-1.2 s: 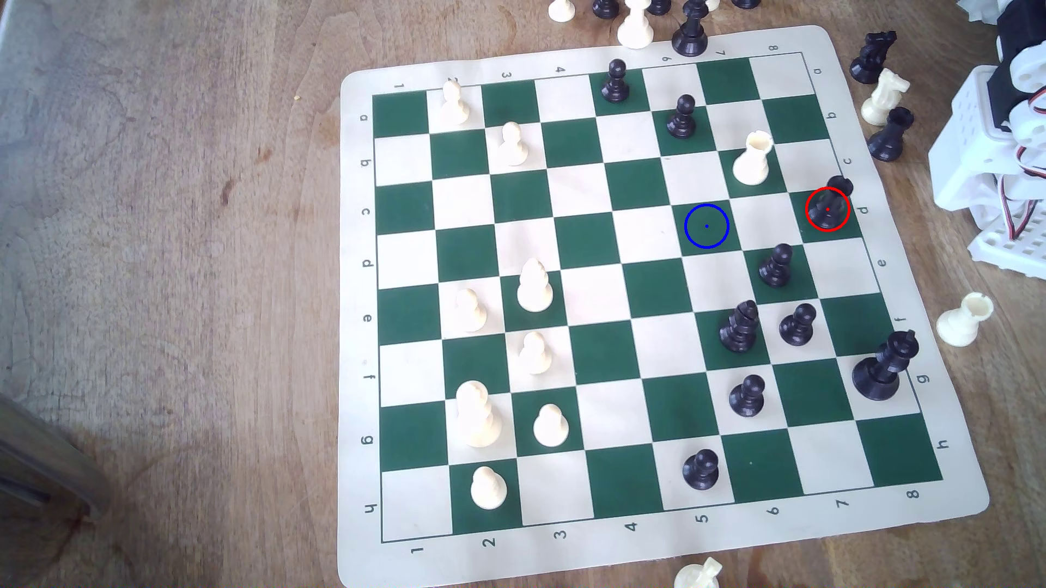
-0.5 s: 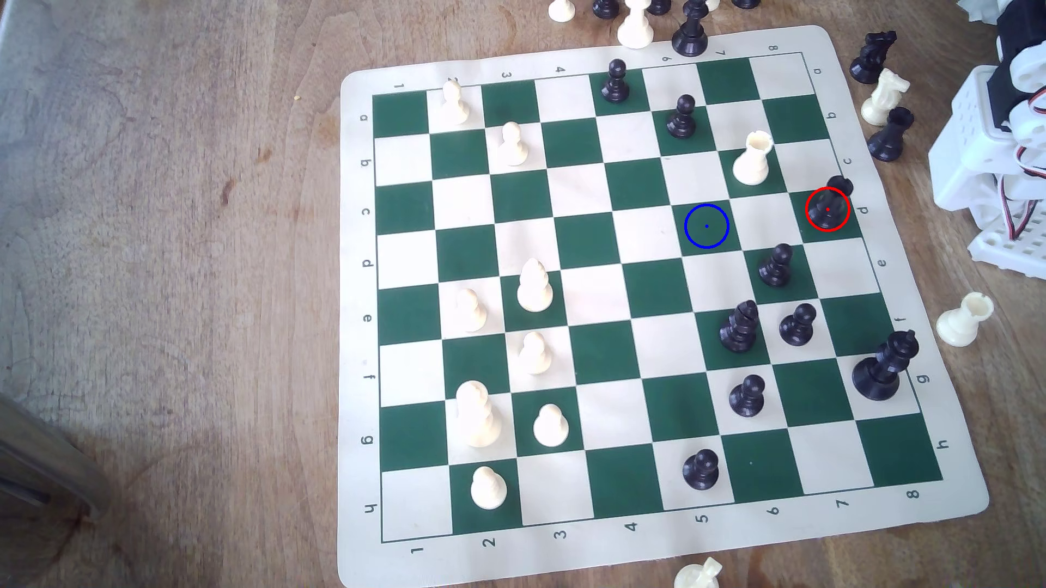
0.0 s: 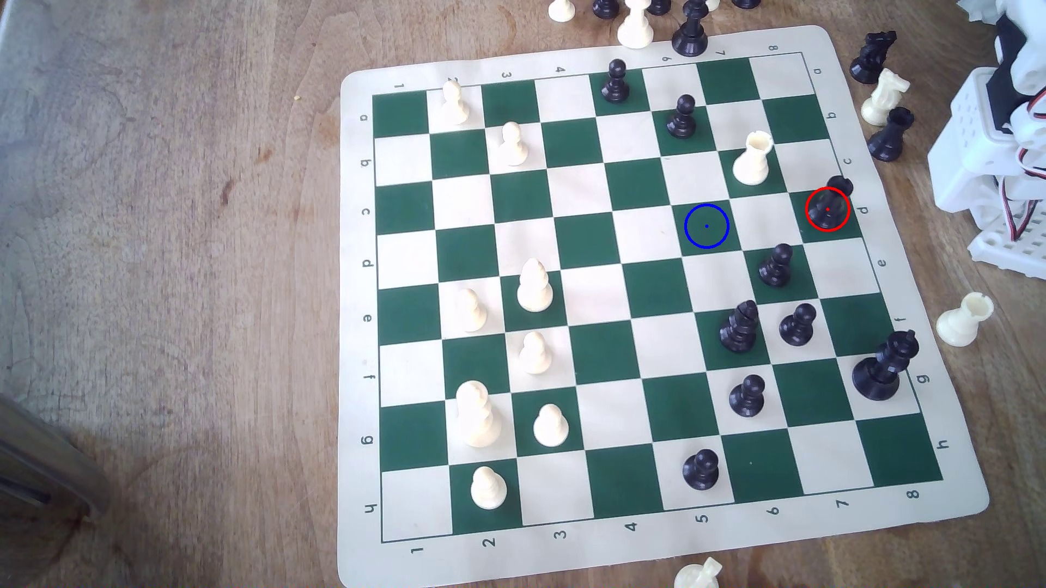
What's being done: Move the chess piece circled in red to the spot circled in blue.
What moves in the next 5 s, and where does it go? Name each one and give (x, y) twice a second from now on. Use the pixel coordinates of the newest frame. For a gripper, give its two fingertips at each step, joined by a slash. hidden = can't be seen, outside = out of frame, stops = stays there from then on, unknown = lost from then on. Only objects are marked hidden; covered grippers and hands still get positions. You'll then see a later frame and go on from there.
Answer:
black rook: (830, 203) (830, 203) (830, 203) (830, 203) (830, 201) (830, 198) (830, 196) (785, 187) (729, 175) (719, 196) (709, 217)
gripper: outside outside (827, 168)/(825, 161) (821, 190)/(809, 158) (829, 192)/(820, 164) (831, 197)/(822, 170) (828, 201)/(823, 186) (849, 194)/(845, 184) (740, 179)/(736, 169) (715, 227)/(712, 218) (710, 223)/(708, 214)

